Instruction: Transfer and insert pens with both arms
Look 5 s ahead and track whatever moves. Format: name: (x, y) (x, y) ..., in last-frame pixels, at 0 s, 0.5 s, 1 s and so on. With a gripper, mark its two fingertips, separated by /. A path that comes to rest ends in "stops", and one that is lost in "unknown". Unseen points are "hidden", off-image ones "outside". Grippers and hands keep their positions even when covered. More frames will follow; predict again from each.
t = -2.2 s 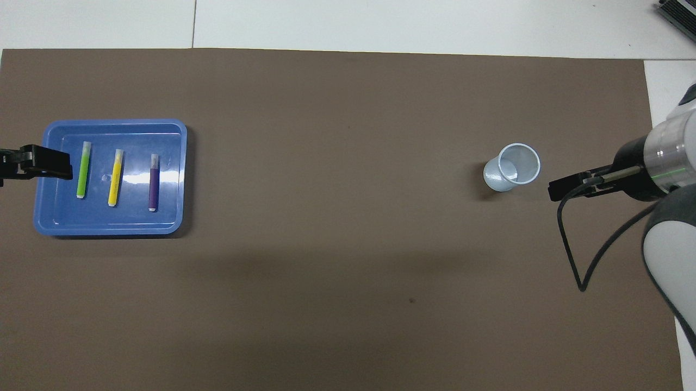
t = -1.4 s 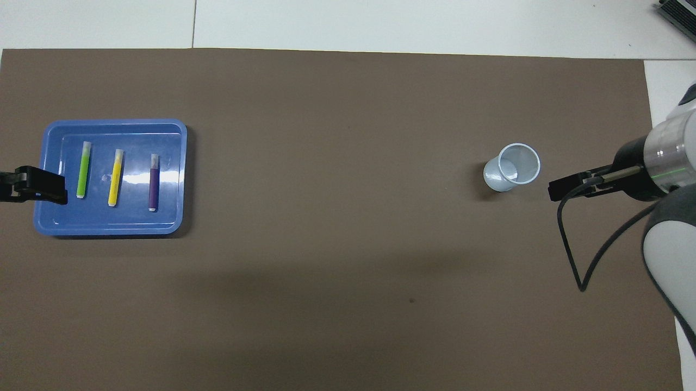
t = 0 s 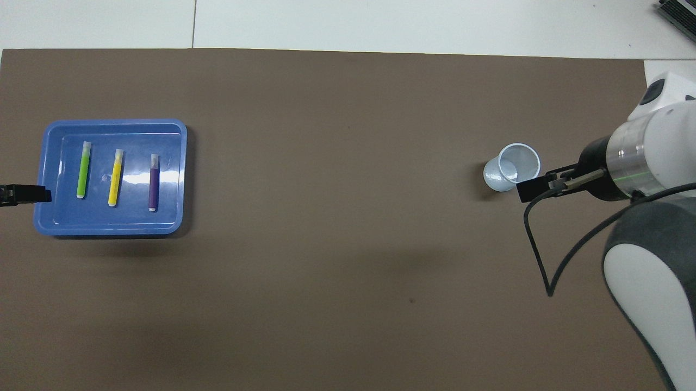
robot's left gripper: (44, 195)/outside (63, 184)/(17, 187) (70, 177)/(26, 179) (73, 170)/(29, 171) (82, 173)/(41, 174) (89, 171)/(52, 171) (91, 168)/(60, 168) (93, 167)/(65, 167) (96, 169)/(70, 168) (94, 168)/(78, 167) (88, 167)/(81, 167)
robot's right gripper: (577, 177)/(523, 192) (529, 179)/(477, 191) (477, 191)/(427, 195) (440, 202)/(392, 198) (426, 213)/(380, 200) (386, 229)/(338, 211) (371, 237)/(326, 215) (366, 236)/(322, 214) (360, 234)/(315, 215) stops

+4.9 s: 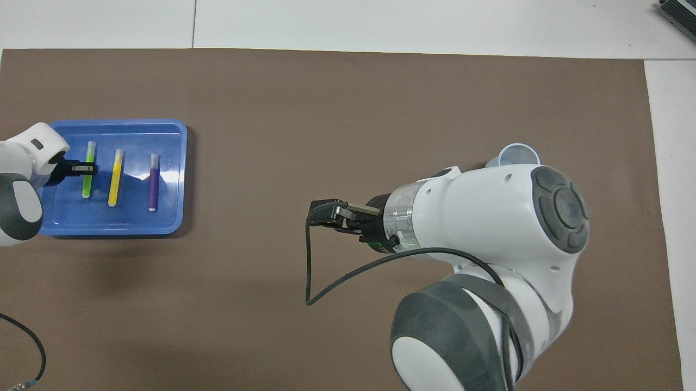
green pen: (89, 169) (71, 164) (59, 169) (84, 175) (106, 180) (151, 187) (203, 196) (236, 204) (268, 207) stops
robot's left gripper: (90, 167)/(83, 167) (73, 162)/(66, 162) (55, 167)/(48, 167) (89, 168)/(83, 173) (113, 174)/(109, 182) (180, 183)/(177, 192) (213, 195)/(210, 205) (253, 200)/(251, 210) (271, 201)/(269, 211) stops
robot's right gripper: (360, 235)/(313, 220) (351, 238)/(304, 221) (348, 239)/(302, 222) (348, 239)/(302, 222) (348, 239)/(302, 222) (343, 243)/(297, 226) (324, 242)/(280, 219) (301, 240)/(259, 215) (302, 226)/(267, 206) (307, 216)/(277, 199) (301, 214)/(275, 200)

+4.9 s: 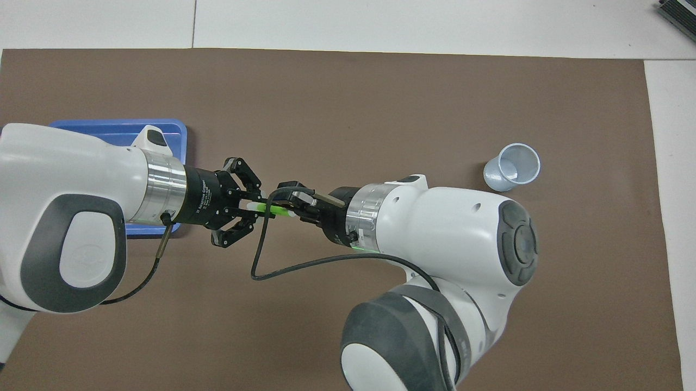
green pen: (271, 209) (271, 209) (271, 207) (275, 208) (290, 205) (376, 187) (453, 158) (485, 144) (512, 147) (521, 151) (520, 158)
robot's left gripper: (272, 203)/(270, 212) (271, 202)/(270, 212) (271, 201)/(269, 211) (266, 179)/(260, 221) (241, 172)/(227, 223) (199, 179)/(165, 216) (168, 175)/(130, 208) stops
robot's right gripper: (303, 215)/(274, 199) (295, 211)/(280, 203) (291, 208)/(283, 204) (291, 208)/(283, 204) (321, 199)/(313, 198) (383, 182)/(375, 185) (461, 149)/(455, 156) (512, 134)/(507, 142) (524, 139)/(521, 147) (526, 144)/(523, 152) (528, 149)/(525, 157)

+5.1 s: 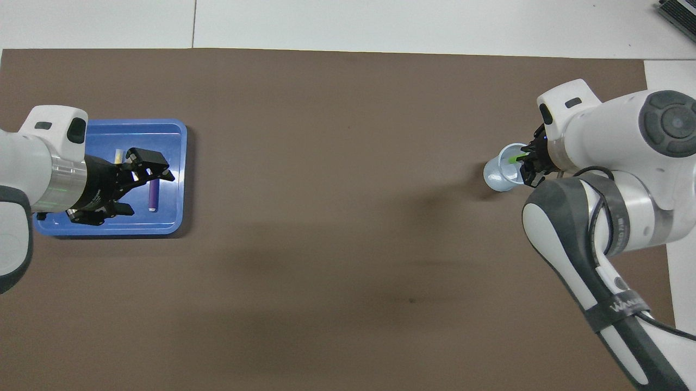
robot's left gripper: (168, 175)/(131, 207) (138, 174)/(94, 196) (122, 161)/(79, 175) (108, 162)/(67, 170) (109, 165)/(69, 168) (116, 165)/(78, 167) (120, 167)/(90, 168) (122, 173)/(99, 174) (124, 175)/(108, 175) (121, 175)/(114, 175) (105, 174)/(98, 174)
robot's right gripper: (525, 151)/(522, 159) (522, 158)/(519, 165) (532, 143)/(515, 180) (526, 139)/(504, 178) (481, 165)/(447, 199) (452, 179)/(410, 201) (405, 205)/(357, 211) (372, 220)/(323, 213) (367, 223)/(318, 214) stops

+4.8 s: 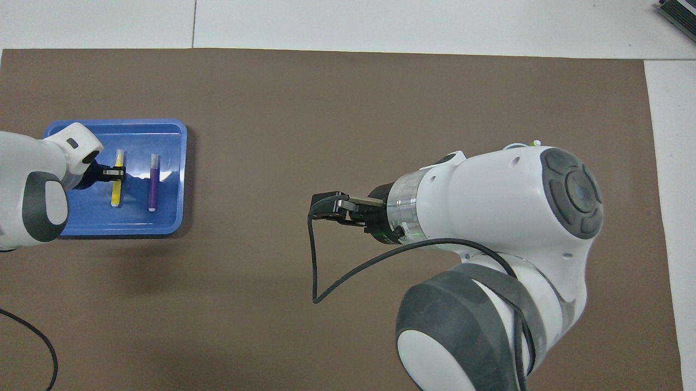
yellow pen: (117, 178) (93, 171) (100, 176) (126, 179) (160, 182) (232, 184) (279, 191) (298, 198) stops
robot's left gripper: (114, 175)/(108, 176) (94, 168)/(87, 168) (101, 172)/(94, 174) (128, 172)/(122, 177) (181, 176)/(177, 184) (248, 180)/(246, 188) (282, 185)/(280, 193) (298, 193)/(296, 202) stops
robot's right gripper: (364, 226)/(316, 213) (364, 226)/(316, 213) (365, 227)/(317, 214) (365, 227)/(317, 215) (365, 228)/(317, 215) (360, 228)/(312, 213) (350, 221)/(304, 203) (333, 214)/(292, 194) (328, 208)/(295, 191) (323, 200)/(298, 188) (319, 199)/(301, 189)

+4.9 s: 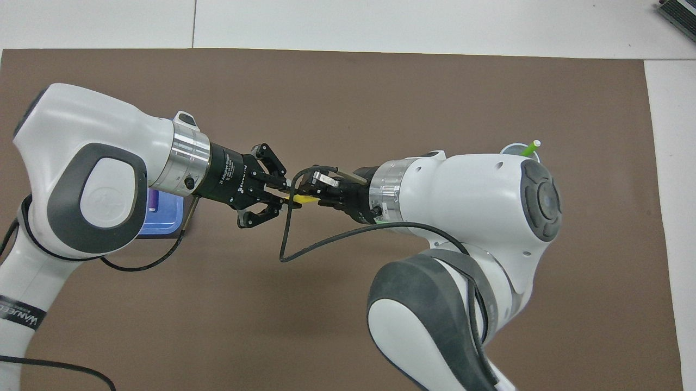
yellow pen: (298, 198) (298, 199) (297, 199) (297, 200) (302, 200) (353, 189) (452, 159) (507, 149) (522, 152) (514, 163) hidden
robot's left gripper: (298, 194)/(297, 203) (298, 195)/(297, 204) (296, 195)/(295, 203) (291, 191)/(288, 211) (260, 171)/(250, 222) (245, 191)/(223, 236) (217, 196)/(188, 234) (180, 186)/(144, 214) (155, 174)/(113, 183) (161, 150)/(121, 151) (160, 150)/(123, 148)
robot's right gripper: (320, 199)/(300, 189) (317, 198)/(302, 190) (312, 197)/(304, 193) (311, 198)/(302, 194) (316, 196)/(307, 193) (370, 181)/(361, 183) (467, 143)/(460, 151) (510, 138)/(505, 147) (535, 142)/(531, 150) (529, 149)/(523, 160) (532, 124)/(508, 164)

